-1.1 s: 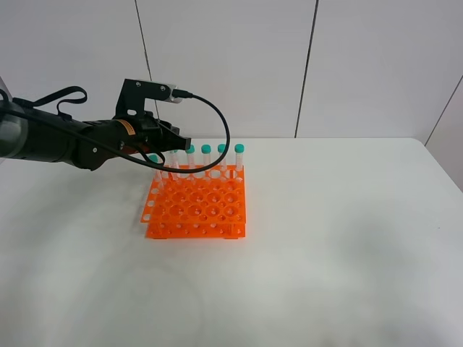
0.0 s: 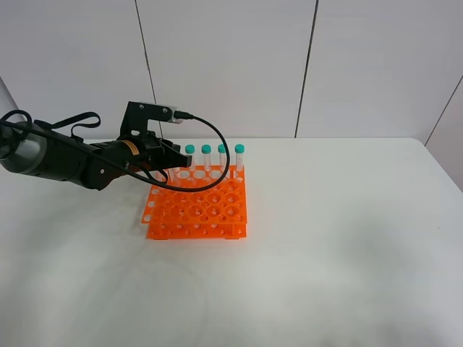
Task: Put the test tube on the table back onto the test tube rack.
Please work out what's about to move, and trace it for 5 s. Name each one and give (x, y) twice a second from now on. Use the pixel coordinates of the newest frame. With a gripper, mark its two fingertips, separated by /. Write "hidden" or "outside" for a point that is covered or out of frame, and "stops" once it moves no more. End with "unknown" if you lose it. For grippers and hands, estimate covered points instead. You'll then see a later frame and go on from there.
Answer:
black robot gripper: (186, 161)/(176, 151) (186, 161)/(176, 151) (186, 161)/(176, 150) (187, 164)/(177, 153) (187, 165)/(178, 154) (187, 165)/(178, 155) (187, 170)/(177, 158) (187, 170)/(178, 158) (188, 169)/(180, 156) (185, 155)/(177, 142) (162, 120)/(155, 109)

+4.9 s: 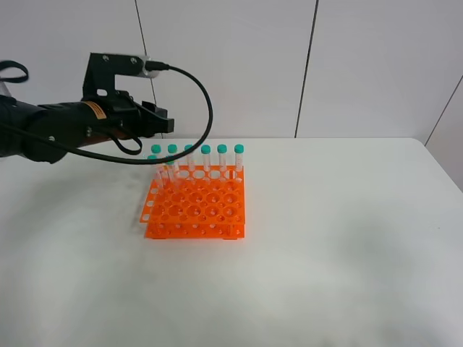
black robot gripper: (171, 126)/(164, 114) (113, 90)/(105, 82) (48, 92)/(38, 90) (43, 119)/(34, 117) (45, 132)/(36, 129) outside outside outside outside outside outside

